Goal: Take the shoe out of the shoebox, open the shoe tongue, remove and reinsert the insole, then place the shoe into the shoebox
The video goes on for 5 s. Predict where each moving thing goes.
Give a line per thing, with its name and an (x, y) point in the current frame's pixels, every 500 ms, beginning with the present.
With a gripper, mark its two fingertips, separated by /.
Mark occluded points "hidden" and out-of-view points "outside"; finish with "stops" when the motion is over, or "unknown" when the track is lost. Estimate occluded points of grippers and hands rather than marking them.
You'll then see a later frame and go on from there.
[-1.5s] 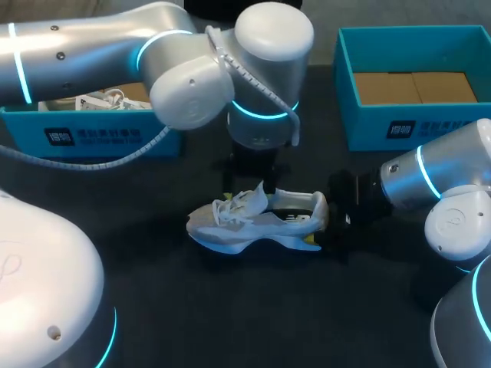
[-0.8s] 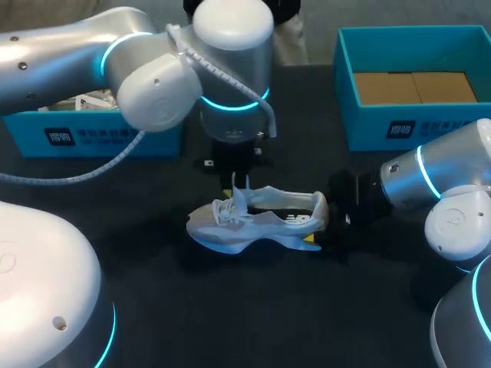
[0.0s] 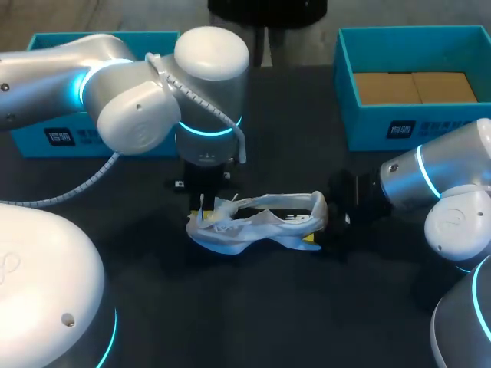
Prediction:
robot's left gripper: (199, 214)/(201, 214) (184, 224)/(203, 224) (173, 215)/(215, 215) (190, 191)/(230, 200) (211, 157)/(241, 180) (236, 156)/(240, 161) (259, 173)/(259, 173) (270, 179)/(270, 179) (273, 188)/(273, 188) (281, 206)/(281, 206) (283, 222)/(283, 222)

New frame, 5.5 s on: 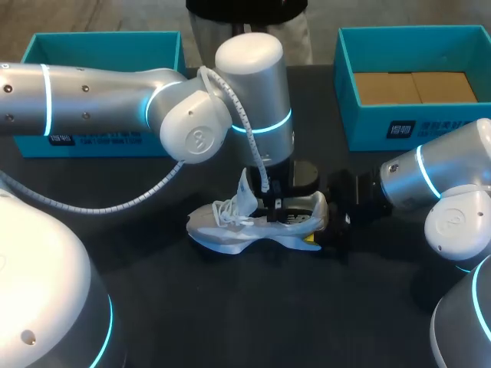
blue and black insole: (261, 223) (261, 225) (261, 225) (261, 224) (261, 223) (261, 221) (261, 217) (262, 212) (264, 210) (267, 207) (268, 207)
robot's left gripper: (280, 228)/(280, 228) (279, 227)/(279, 235) (279, 225)/(278, 237) (277, 229)/(277, 230) (276, 228)/(276, 229) (274, 226)/(274, 227) (269, 219)/(269, 220) (268, 210)/(268, 211) (279, 199)/(279, 200) (284, 195)/(284, 196) (288, 192)/(286, 206)

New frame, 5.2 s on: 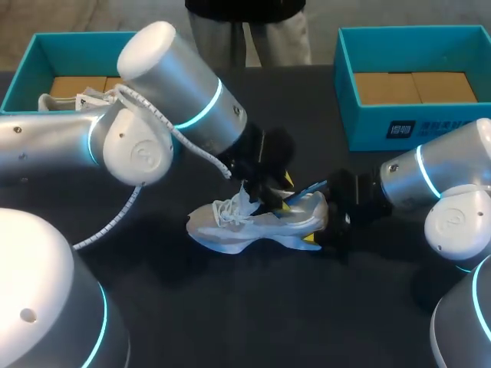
blue and black insole: (268, 208) (268, 208) (268, 208) (268, 208) (269, 209) (275, 202) (290, 189) (305, 170) (315, 158) (320, 152) (335, 130)
robot's left gripper: (288, 189)/(286, 209) (289, 195)/(288, 216) (293, 196)/(297, 217) (294, 196)/(300, 215) (299, 202)/(299, 204) (303, 194)/(303, 196) (317, 171)/(317, 173) (333, 153)/(333, 155) (334, 149)/(334, 151) (336, 143)/(336, 144) (354, 109)/(354, 111)

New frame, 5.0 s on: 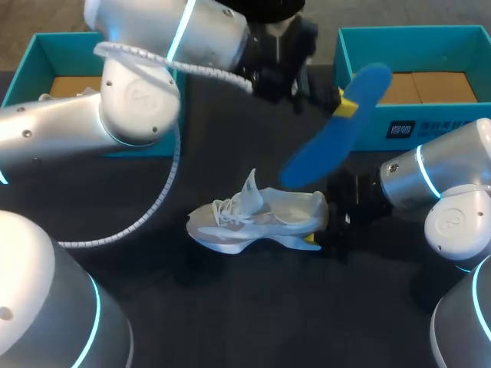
blue and black insole: (335, 130) (340, 107) (334, 98) (324, 106) (318, 125) (316, 136) stops
robot's left gripper: (354, 109)/(354, 111) (356, 73)/(356, 74) (342, 58)/(343, 58) (323, 61)/(323, 61) (313, 84)/(313, 84) (308, 97)/(307, 97) stops
robot's right gripper: (305, 240)/(307, 212) (305, 240)/(307, 212) (305, 240)/(307, 212) (305, 240)/(307, 212) (305, 240)/(307, 212) (305, 240)/(307, 212) (305, 240)/(307, 212) (305, 242)/(307, 211) (308, 238)/(312, 206) (313, 232)/(317, 200) (312, 225)/(319, 192)

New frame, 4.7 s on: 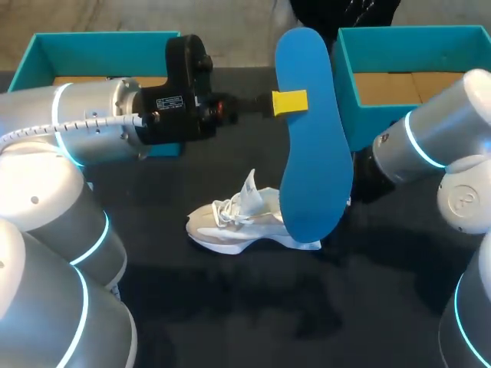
robot's right gripper: (313, 227)/(318, 195) (313, 224)/(319, 191) (313, 224)/(319, 190) (317, 214)/(323, 180) (317, 208)/(318, 172) (307, 212)/(305, 175) (304, 215)/(303, 180) (304, 214)/(304, 180) (299, 201)/(300, 167) (283, 207)/(284, 174) (275, 212)/(277, 181)

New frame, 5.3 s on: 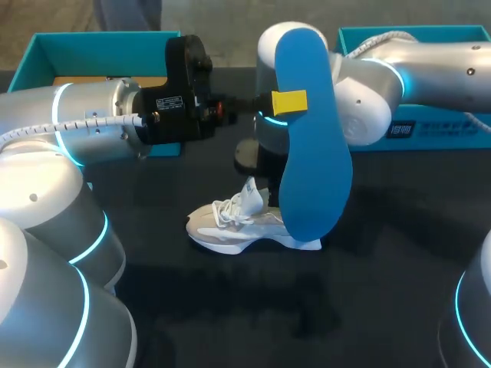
white and beige sneaker: (257, 221) (257, 219) (257, 201) (260, 185) (269, 185) (269, 191) (263, 199) stops
robot's right gripper: (275, 208)/(276, 192) (277, 204)/(278, 203) (275, 195)/(276, 194) (280, 179)/(281, 179) (285, 185)/(286, 185) (282, 194)/(284, 194) (276, 209)/(278, 209) (260, 198)/(289, 200) (261, 190)/(298, 190) (256, 176)/(293, 182) (270, 152)/(301, 166)

